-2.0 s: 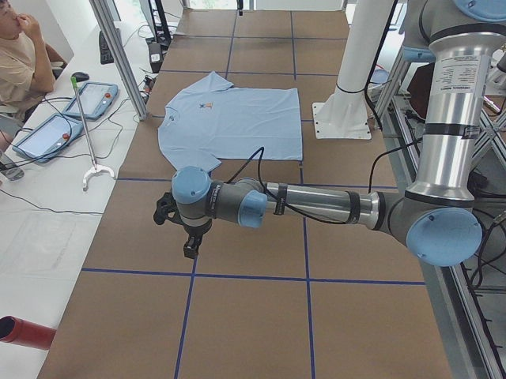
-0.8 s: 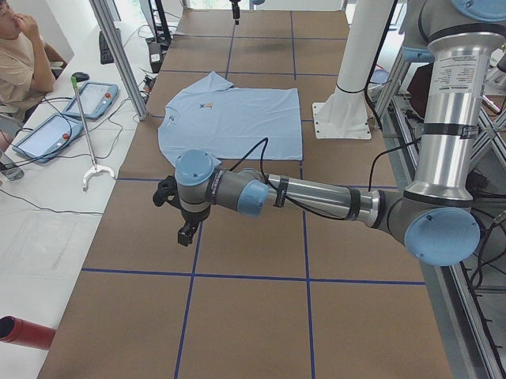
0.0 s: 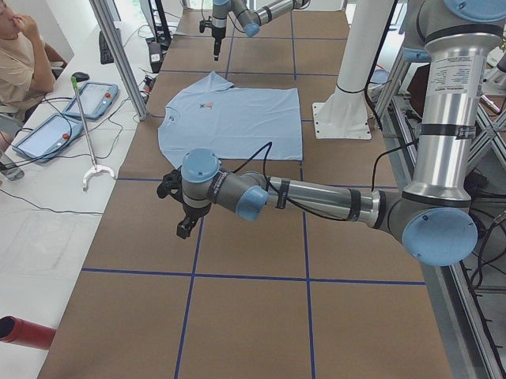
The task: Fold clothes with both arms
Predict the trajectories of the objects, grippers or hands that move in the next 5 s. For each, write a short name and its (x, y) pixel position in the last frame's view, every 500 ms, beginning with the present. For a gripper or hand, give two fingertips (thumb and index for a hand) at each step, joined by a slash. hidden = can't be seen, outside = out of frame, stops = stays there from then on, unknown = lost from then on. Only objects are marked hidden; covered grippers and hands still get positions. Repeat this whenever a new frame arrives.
person's hand: (16, 24)/(13, 17) (16, 24)/(13, 16) (16, 24)/(13, 16) (16, 24)/(13, 16) (15, 24)/(13, 16) (15, 24)/(13, 16) (19, 25)/(18, 18) (24, 26)/(26, 20) (17, 26)/(16, 18) (13, 25)/(10, 16) (11, 24)/(8, 14)
robot's left gripper: (187, 234)/(203, 212) (187, 234)/(203, 212) (188, 235)/(204, 213) (188, 236)/(204, 214) (188, 235)/(204, 214) (187, 233)/(203, 212) (187, 214)/(201, 193) (200, 169)/(207, 149) (193, 174)/(197, 157) (188, 184)/(190, 172) (186, 184)/(188, 173)
robot's right gripper: (214, 63)/(216, 55) (207, 70)/(210, 63) (211, 75)/(214, 68) (213, 73)/(213, 73) (211, 82)/(211, 81) (201, 101)/(201, 101) (200, 112)/(205, 107) (221, 92)/(229, 90) (237, 58)/(244, 59) (236, 65)/(242, 65) (237, 66)/(242, 65)

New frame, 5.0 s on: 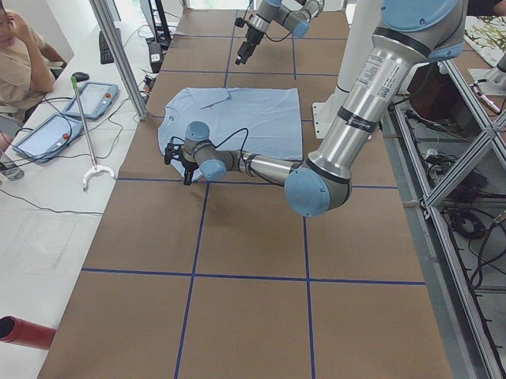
person's hand: (11, 24)/(8, 14) (11, 24)/(8, 14) (11, 24)/(8, 14) (11, 24)/(8, 14) (11, 24)/(8, 14) (11, 24)/(8, 14) (15, 24)/(13, 15) (23, 26)/(27, 18) (25, 26)/(29, 19) (20, 23)/(19, 15) (16, 22)/(12, 12)
robot's left gripper: (186, 184)/(188, 173) (186, 185)/(188, 174) (188, 185)/(190, 175) (189, 176)/(189, 176) (195, 146)/(195, 146) (196, 130)/(196, 129) (204, 121)/(204, 114) (229, 117)/(228, 102) (256, 113)/(254, 96) (265, 112)/(263, 95) (266, 114)/(264, 97)
robot's right gripper: (237, 66)/(242, 65) (236, 65)/(242, 64) (236, 65)/(242, 64) (236, 65)/(242, 64) (237, 66)/(243, 65) (240, 70)/(246, 68) (241, 71)/(247, 69) (255, 78)/(261, 76) (273, 88)/(279, 84) (283, 93)/(290, 88) (288, 94)/(294, 88)

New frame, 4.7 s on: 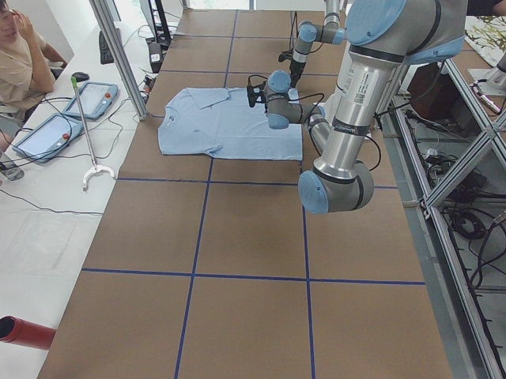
person's hand: (16, 21)/(12, 12) (15, 22)/(11, 12) (15, 22)/(11, 12) (15, 22)/(13, 13) (20, 27)/(20, 19) (25, 31)/(27, 24) (28, 34)/(32, 28) (22, 27)/(21, 19) (19, 23)/(17, 14) (21, 22)/(20, 14) (21, 27)/(22, 20)
robot's left gripper: (266, 113)/(263, 96) (268, 115)/(265, 98) (268, 116)/(265, 99) (268, 116)/(266, 100) (274, 122)/(270, 108) (284, 145)/(280, 132) (291, 156)/(286, 145) (297, 161)/(293, 152) (302, 162)/(299, 153) (303, 158)/(302, 156) (306, 147)/(306, 147)
robot's right gripper: (286, 94)/(293, 89) (289, 93)/(295, 88) (293, 93)/(298, 88) (295, 92)/(297, 90) (295, 88)/(295, 88) stops

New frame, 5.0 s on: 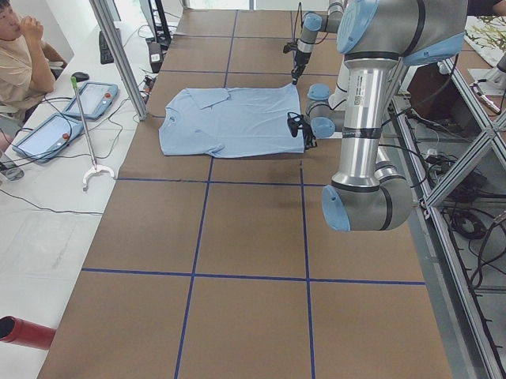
light blue T-shirt: (231, 122) (231, 121) (229, 120) (221, 122) (215, 122) (209, 121) (206, 121) stops
person's hand: (21, 27)/(22, 20) (18, 29)/(20, 21) (17, 30)/(18, 22) (17, 28)/(18, 20) (17, 27)/(16, 19) (17, 26)/(15, 18) (16, 26)/(14, 17) (15, 26)/(14, 18) (14, 26)/(12, 18) stops
robot's left gripper: (306, 147)/(306, 147) (312, 129)/(312, 129) (288, 117)/(288, 117) (253, 123)/(253, 123) (215, 136)/(215, 136) (189, 143)/(189, 143) (184, 147)/(184, 147) (183, 149)/(183, 149) stops
robot's right gripper: (294, 84)/(294, 84) (296, 75)/(296, 75) (282, 71)/(282, 71) (251, 72)/(251, 72) (217, 71)/(217, 71) (199, 77)/(199, 77) (194, 79)/(194, 79) (192, 83)/(192, 83) (193, 85)/(193, 85) (198, 86)/(202, 82) (228, 84)/(233, 81)

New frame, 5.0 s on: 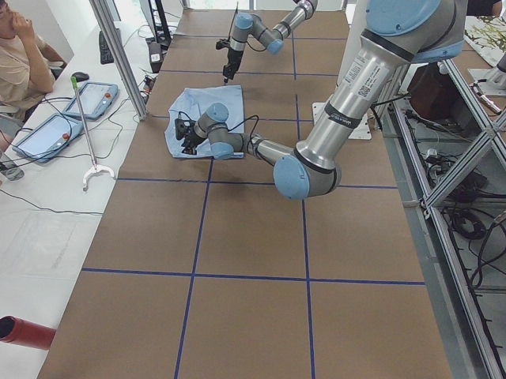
light blue T-shirt: (206, 122) (206, 122) (206, 122) (209, 120) (223, 112) (244, 102) (257, 102) (257, 102) (257, 102) (257, 102) (254, 105)
robot's left gripper: (184, 153)/(183, 147) (184, 152)/(184, 146) (184, 152)/(184, 146) (185, 152)/(184, 145) (195, 141)/(194, 135) (215, 121)/(215, 115) (241, 123)/(240, 115) (249, 132)/(246, 125) (256, 135)/(252, 128) (260, 139)/(256, 132) (259, 139)/(258, 138)
robot's right gripper: (229, 84)/(234, 81) (235, 87)/(240, 84) (236, 89)/(240, 86) (238, 88)/(239, 88) (268, 73)/(268, 73) (299, 72)/(299, 72) (301, 74)/(303, 72) (289, 72)/(296, 67) (285, 74)/(292, 70) (279, 72)/(287, 68) (277, 73)/(285, 69)

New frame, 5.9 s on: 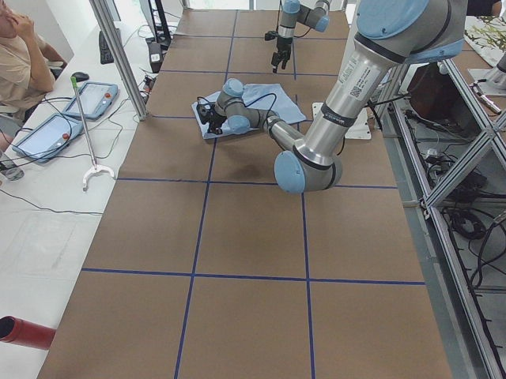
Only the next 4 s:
light blue T-shirt: (248, 110) (240, 112) (233, 113) stops
robot's left gripper: (210, 133)/(210, 132) (189, 132)/(189, 132) (184, 136)/(183, 136) (186, 126)/(184, 119) (190, 124)/(189, 116) stops
robot's right gripper: (275, 74)/(282, 71) (271, 76)/(279, 73) (265, 83)/(273, 79) (264, 89)/(272, 85) (267, 93)/(275, 88) (270, 95)/(278, 91) (272, 97)/(279, 94) (274, 98)/(278, 96) (275, 96)/(275, 96)

